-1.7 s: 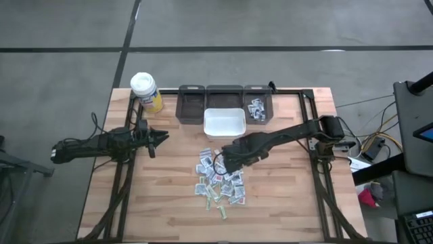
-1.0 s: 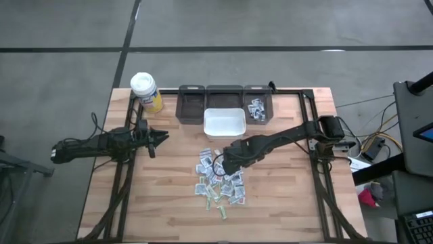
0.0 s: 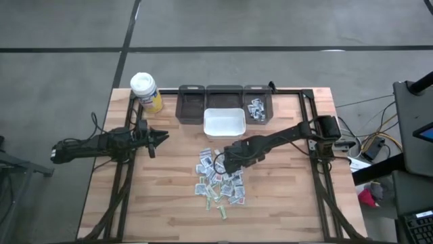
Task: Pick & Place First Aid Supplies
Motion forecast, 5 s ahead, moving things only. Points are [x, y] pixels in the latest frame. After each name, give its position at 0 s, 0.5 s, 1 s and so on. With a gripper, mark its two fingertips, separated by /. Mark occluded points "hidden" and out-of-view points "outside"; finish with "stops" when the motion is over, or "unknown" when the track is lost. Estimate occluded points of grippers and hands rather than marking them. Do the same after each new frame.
white wipe packet: hidden [246, 168] [247, 168] [248, 167] [250, 161] hidden [254, 105] [254, 110] [255, 111] [255, 111] hidden
robot's right gripper: [236, 169]/[243, 166] [243, 167]/[249, 164] [246, 165]/[251, 163] [250, 163]/[250, 163] [256, 157]/[257, 157] [257, 118]/[258, 118] [259, 105]/[260, 105] [258, 108]/[259, 107] [255, 106]/[263, 104] [252, 121]/[260, 117] [247, 149]/[253, 144]

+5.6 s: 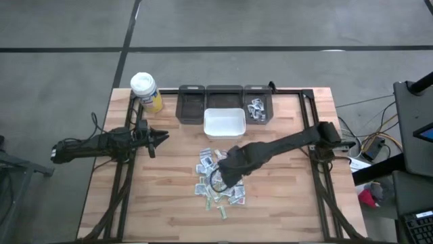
white wipe packet: hidden hidden hidden hidden hidden hidden [230, 177] [233, 170] [239, 152] [246, 114] [250, 108]
robot's right gripper: [237, 174]/[243, 169] [228, 175]/[234, 171] [228, 173]/[234, 169] [228, 174]/[233, 170] [228, 175]/[233, 172] [230, 175]/[234, 172] [232, 174]/[233, 174] [235, 171]/[235, 170] [246, 141]/[246, 140] [257, 107]/[258, 106] [254, 105]/[254, 105]

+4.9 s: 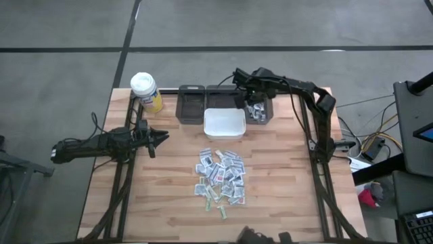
robot's right gripper: [252, 104]/[253, 104] [253, 104]/[257, 103] [255, 112]/[262, 109] [247, 139]/[251, 137] [238, 162]/[240, 160] [229, 164]/[231, 162] stops

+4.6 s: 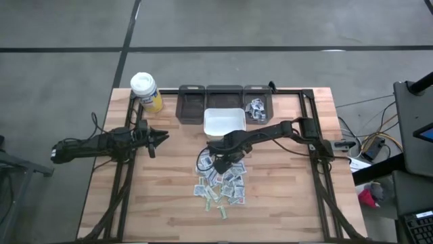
white wipe packet: hidden [229, 165] [229, 166] [230, 166] [235, 164] [248, 153] [256, 119] [255, 109] [255, 113] [255, 113] hidden
robot's right gripper: [228, 165]/[233, 161] [229, 165]/[234, 161] [231, 164]/[233, 163] [233, 163]/[233, 162] [235, 162]/[236, 161] [256, 149]/[257, 149] [266, 110]/[267, 110] [261, 109]/[262, 109] [255, 110]/[258, 109] [255, 110]/[261, 107] [250, 134]/[256, 131]

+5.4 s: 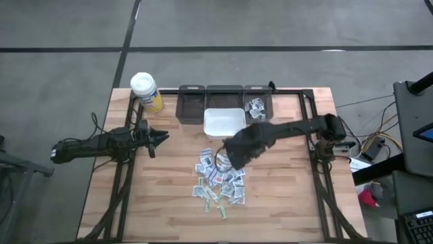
robot's right gripper: [247, 157]/[253, 153] [245, 182]/[249, 178] [244, 189]/[248, 186] [242, 192]/[247, 189] [240, 190]/[244, 186] [240, 187]/[245, 183] stops

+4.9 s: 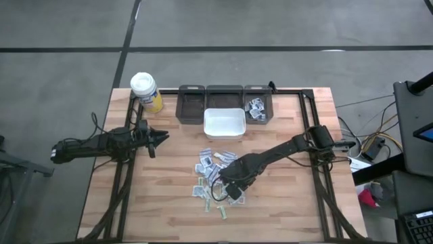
white wipe packet: [241, 191] [242, 190] [242, 190] [242, 191] hidden hidden [244, 190] [244, 190] [245, 188] [248, 181] [248, 182]
robot's right gripper: [243, 187]/[244, 186] [245, 186]/[245, 186] [247, 185]/[248, 185] [245, 185]/[247, 184] [245, 187]/[249, 182] [245, 185]/[247, 182] [246, 184]/[247, 183] [247, 185]/[247, 185] [248, 183]/[248, 183] [257, 174]/[257, 174] [257, 177]/[257, 177]

